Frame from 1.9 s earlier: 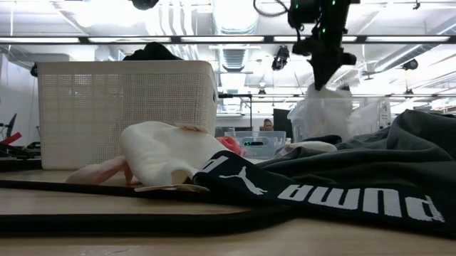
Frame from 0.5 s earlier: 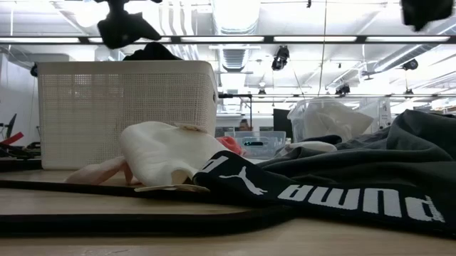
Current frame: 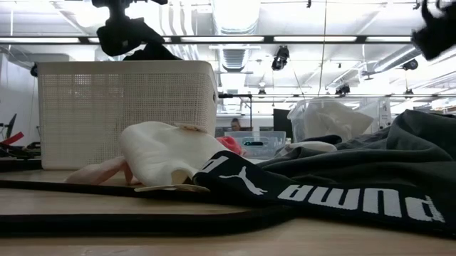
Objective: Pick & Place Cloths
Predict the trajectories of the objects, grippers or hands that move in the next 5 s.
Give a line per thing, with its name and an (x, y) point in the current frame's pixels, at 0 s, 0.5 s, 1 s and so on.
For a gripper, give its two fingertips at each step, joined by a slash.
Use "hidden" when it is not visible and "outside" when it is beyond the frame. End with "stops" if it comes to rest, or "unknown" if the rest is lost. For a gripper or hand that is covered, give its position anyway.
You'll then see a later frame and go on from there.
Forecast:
white cloth: (333, 128) (333, 128) (333, 128) (333, 128) (333, 128) (333, 128) (333, 131) (332, 135) stops
black garment with white tag: hidden hidden hidden hidden (336, 39) (336, 40) (338, 67) (339, 104) (340, 114) stops
robot's left gripper: (163, 36)/outside (166, 33)/outside (169, 31)/outside stops
robot's right gripper: outside outside outside (371, 11)/(371, 11) outside outside (326, 30)/(326, 30) (329, 90)/(329, 90) (339, 114)/(341, 114) (311, 56)/(318, 61) (334, 1)/(334, 23)

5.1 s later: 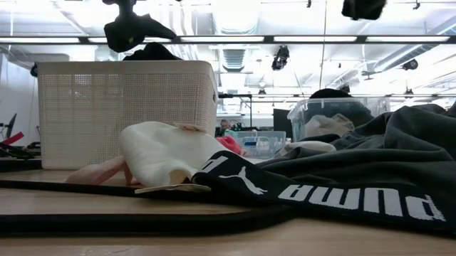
black garment with white tag: (340, 114) (340, 114) (340, 114) (340, 114) (340, 114) (340, 114) (340, 117) (340, 120) (341, 123) stops
gray Puma boxer briefs: (356, 177) (356, 177) (361, 166) (326, 92) (300, 18) (321, 49) (325, 90) (327, 100) (330, 102) (333, 103) (333, 104)
white sock with gray stripes: (214, 159) (214, 159) (213, 158) (204, 154) (215, 158) (221, 161) stops
robot's right gripper: outside/(352, 20) (409, 112)/(390, 119) (415, 147)/(413, 147) (315, 3)/(315, 3) outside (317, 4)/(317, 4) (323, 79)/(323, 79) (353, 126)/(353, 125) (331, 94)/(335, 93) (328, 27)/(332, 37) (367, 15)/(360, 33)

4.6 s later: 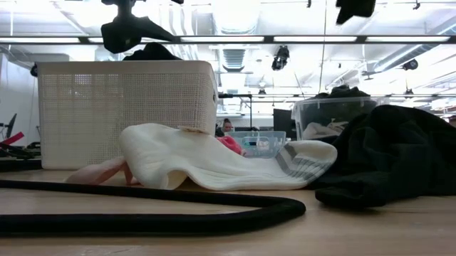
black shorts: (390, 156) (387, 161) (383, 165) (361, 131) (312, 40) (326, 55) (339, 71) (342, 79) (343, 85) (343, 91) (343, 92)
robot's left gripper: (172, 34)/(181, 0) (172, 34)/(181, 0) (172, 34)/(181, 0) (168, 47)/(178, 14) outside stops
robot's right gripper: (336, 10)/(337, 25) (364, 36)/(356, 51) (431, 167)/(417, 166) (372, 43)/(372, 43) outside outside (325, 36)/(325, 36) (336, 111)/(336, 111) (335, 103)/(335, 103) (318, 55)/(323, 57) (291, 12)/(298, 27)

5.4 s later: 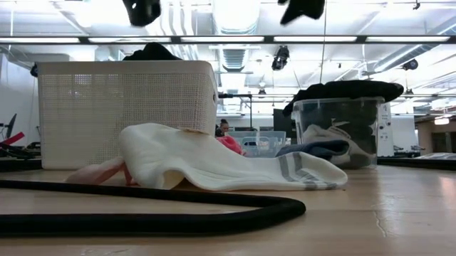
white sock with gray stripes: (224, 164) (224, 164) (223, 157) (219, 133) (202, 67) (185, 42) (185, 40) (193, 29) (222, 33) (242, 47) (255, 77)
hot pink sock with tag: (210, 152) (210, 152) hidden hidden (209, 144) (199, 156) stops
robot's left gripper: outside (162, 69)/(169, 31) (157, 140)/(170, 123) (186, 66)/(187, 64) outside outside outside outside outside outside outside
robot's right gripper: (278, 6)/(281, 24) (266, 21)/(272, 37) (248, 6)/(254, 23) (248, 6)/(252, 18) outside outside outside outside outside (242, 16)/(243, 16) (255, 49)/(255, 49)

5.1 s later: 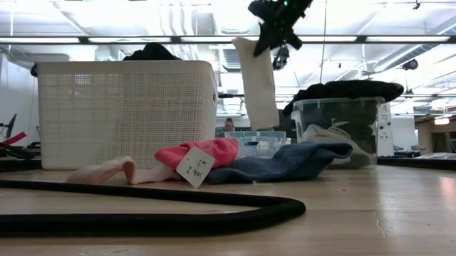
white sock with gray stripes: (258, 84) (261, 114) (249, 148) stops
dark blue sock: (285, 164) (285, 164) (285, 164) (285, 164) (285, 164) (288, 166) (292, 167) (274, 153) (247, 98) (242, 58) (254, 78)
hot pink sock with tag: (199, 156) (199, 156) (199, 156) (199, 156) (199, 156) (202, 156) (204, 156) (191, 157) (183, 158) (188, 159) (188, 159)
pale pink sock: (139, 173) (139, 173) (139, 173) (139, 173) (139, 173) (140, 173) (141, 173) (133, 173) (124, 173) stops
robot's right gripper: (255, 57)/(255, 57) (258, 85)/(258, 86) (253, 85)/(263, 93) (246, 47)/(251, 66) (287, 92)/(291, 102) (306, 143)/(312, 150) (324, 165)/(331, 169) (305, 161)/(306, 161) (258, 67)/(258, 67) (253, 20)/(253, 20) (260, 57)/(261, 57)

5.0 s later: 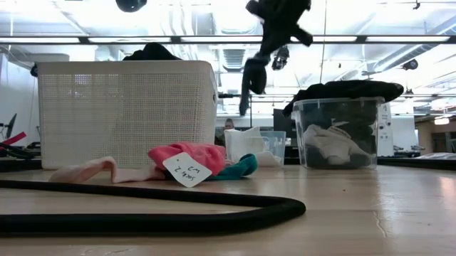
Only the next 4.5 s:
dark blue sock: (254, 78) (249, 108) (244, 132) stops
hot pink sock with tag: (188, 159) (188, 159) (188, 159) (188, 159) (188, 159) (190, 154) (193, 129) (229, 33) (250, 67) (263, 111)
robot's right gripper: (260, 57)/(261, 57) (256, 102)/(257, 102) (252, 109)/(262, 111) (234, 59)/(244, 68) (196, 64)/(207, 76) (195, 162)/(209, 165) (205, 121)/(206, 121) (235, 32)/(235, 32) (258, 67)/(259, 67) (261, 85)/(263, 86)

